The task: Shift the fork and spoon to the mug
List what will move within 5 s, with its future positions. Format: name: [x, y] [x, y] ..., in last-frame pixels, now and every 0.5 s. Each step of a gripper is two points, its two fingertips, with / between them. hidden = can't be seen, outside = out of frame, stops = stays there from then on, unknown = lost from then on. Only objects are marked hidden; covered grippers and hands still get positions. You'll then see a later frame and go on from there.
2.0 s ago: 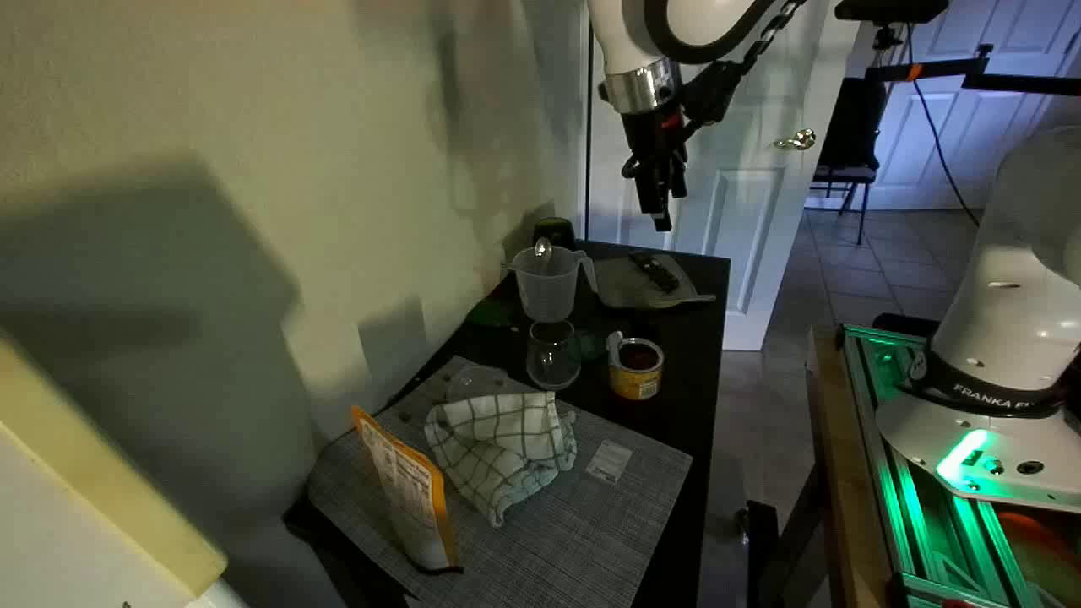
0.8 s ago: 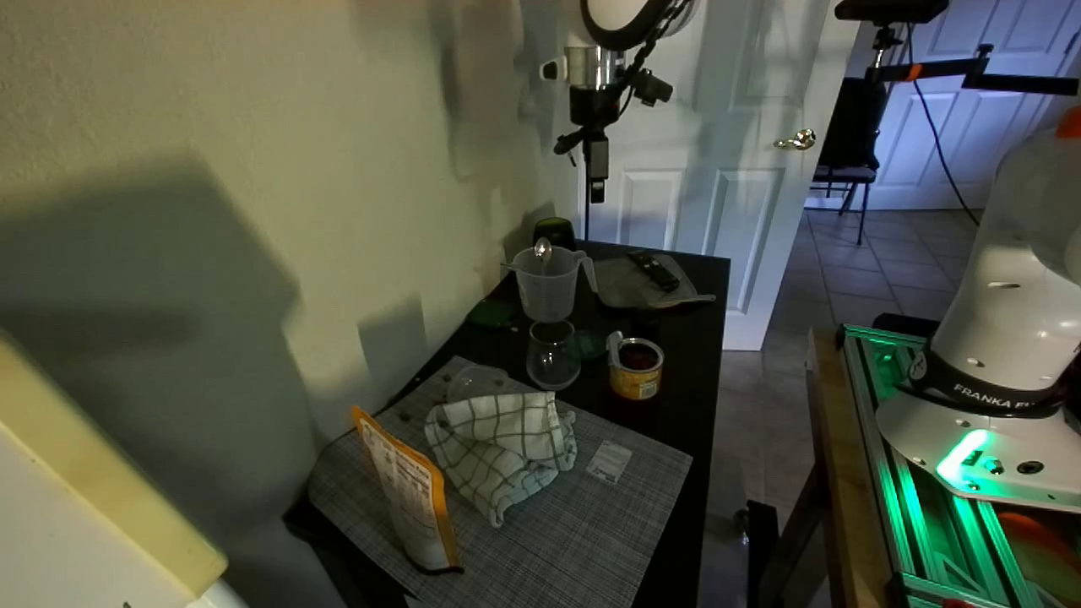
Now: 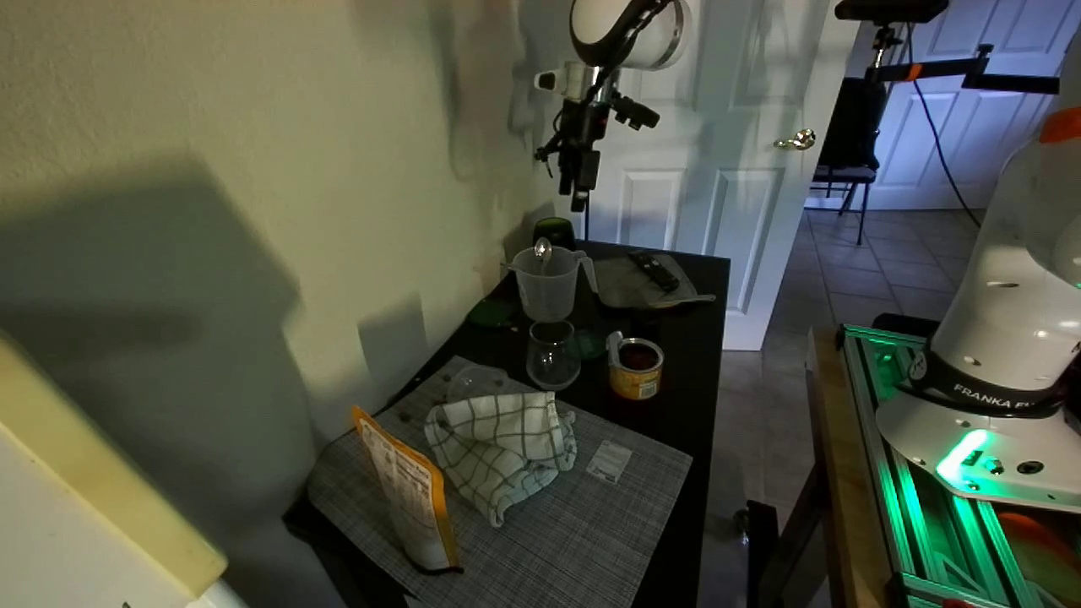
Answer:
metal fork: [529, 285] [529, 285] [529, 285] [529, 285] [529, 285] [529, 285] [529, 285] [530, 285] [533, 279] [545, 231] [564, 158]
gripper: [565, 195]/[578, 211] [567, 222]/[585, 233] [566, 225]/[583, 237] [544, 244]/[558, 259] [529, 258]/[542, 273] [532, 269]/[540, 278] [531, 278]/[539, 286] [528, 285]/[531, 287] [527, 276]/[529, 278] [537, 233]/[539, 235] [559, 139]/[561, 141]

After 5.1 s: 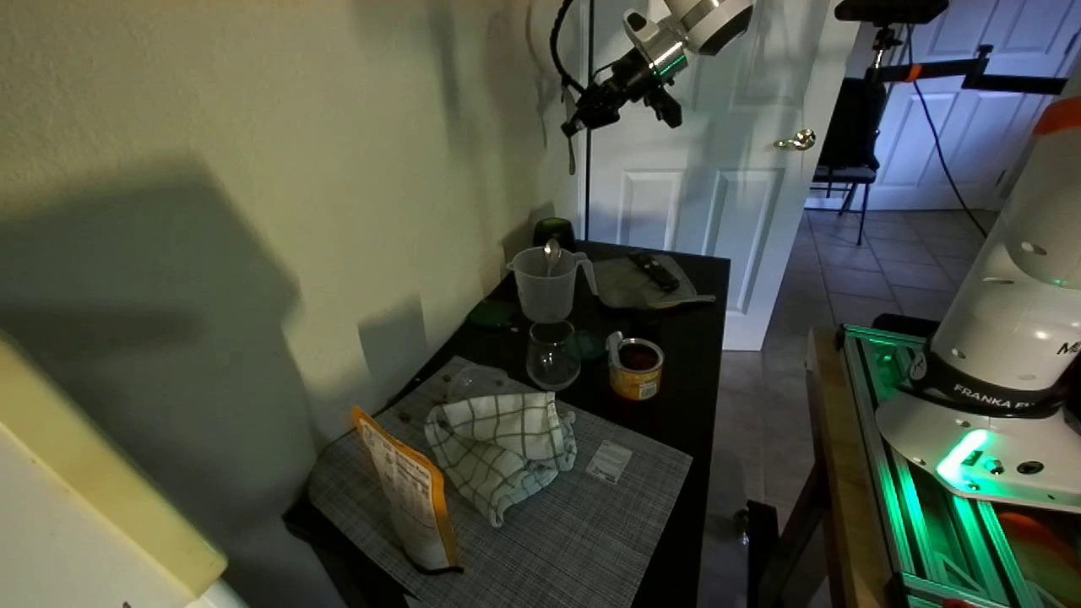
metal fork: [569, 139] [560, 159] [550, 180] [549, 197] [549, 213] [548, 228] stops
gripper: [565, 133]/[566, 135] [565, 159]/[565, 160] [550, 178]/[550, 180] [538, 194]/[538, 195] [547, 202]/[546, 202] [552, 221]/[551, 221] [554, 208]/[552, 213] [580, 185]/[581, 195] [614, 193]/[613, 202] [579, 207]/[574, 221] [565, 228]/[560, 241]

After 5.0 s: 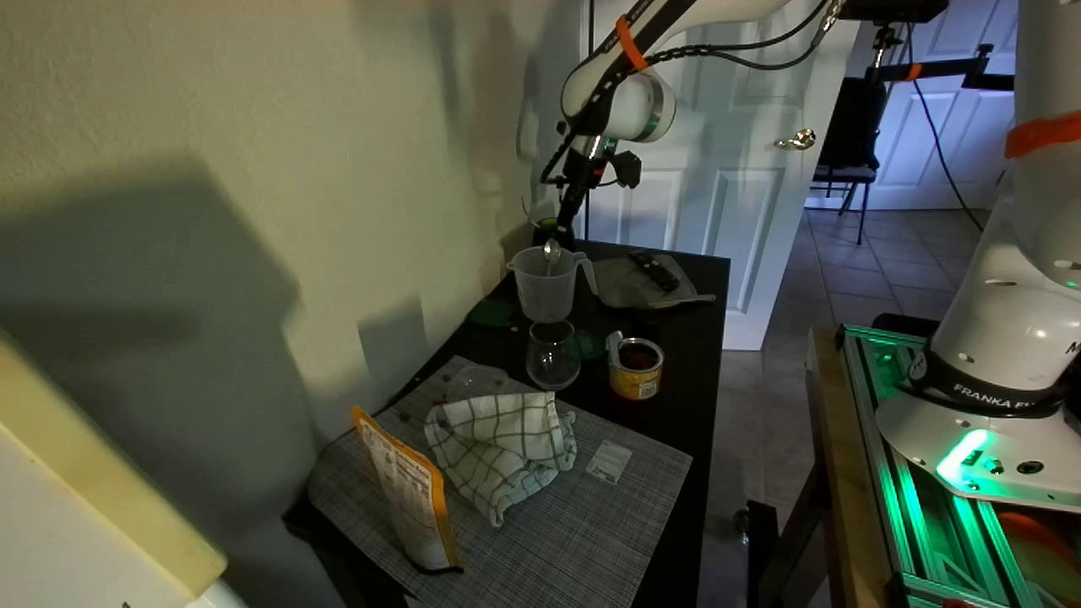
metal spoon: [549, 275] [549, 275] [549, 275] [550, 263] [558, 233] [593, 164] [603, 182] [575, 213] [568, 195] [563, 171] [552, 180]
gripper: [565, 228]/[560, 241] [553, 237]/[550, 244] [550, 242]/[549, 247] [544, 240]/[544, 241] [557, 200]/[557, 201] [602, 101]/[602, 102] [596, 152]/[596, 153] [564, 182]/[564, 183] [560, 175]/[561, 176] [560, 131]/[561, 133] [543, 151]/[543, 153]

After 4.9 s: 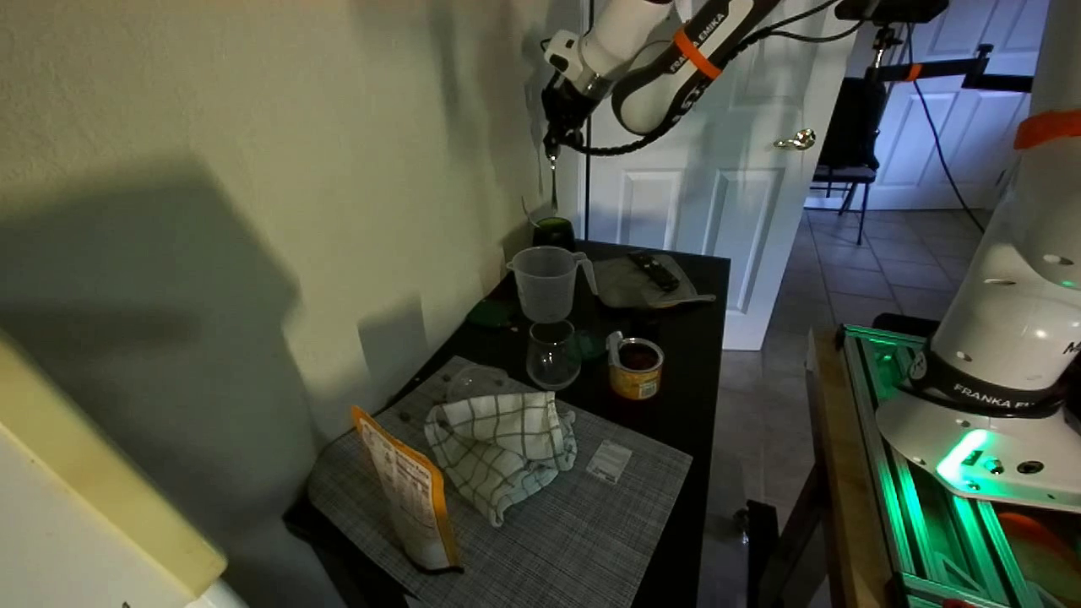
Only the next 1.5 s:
metal spoon: [554, 172] [546, 201] [548, 220] [549, 227]
gripper: [547, 143]/[548, 144] [539, 170]/[540, 172] [546, 191]/[547, 195] [536, 155]/[544, 179]

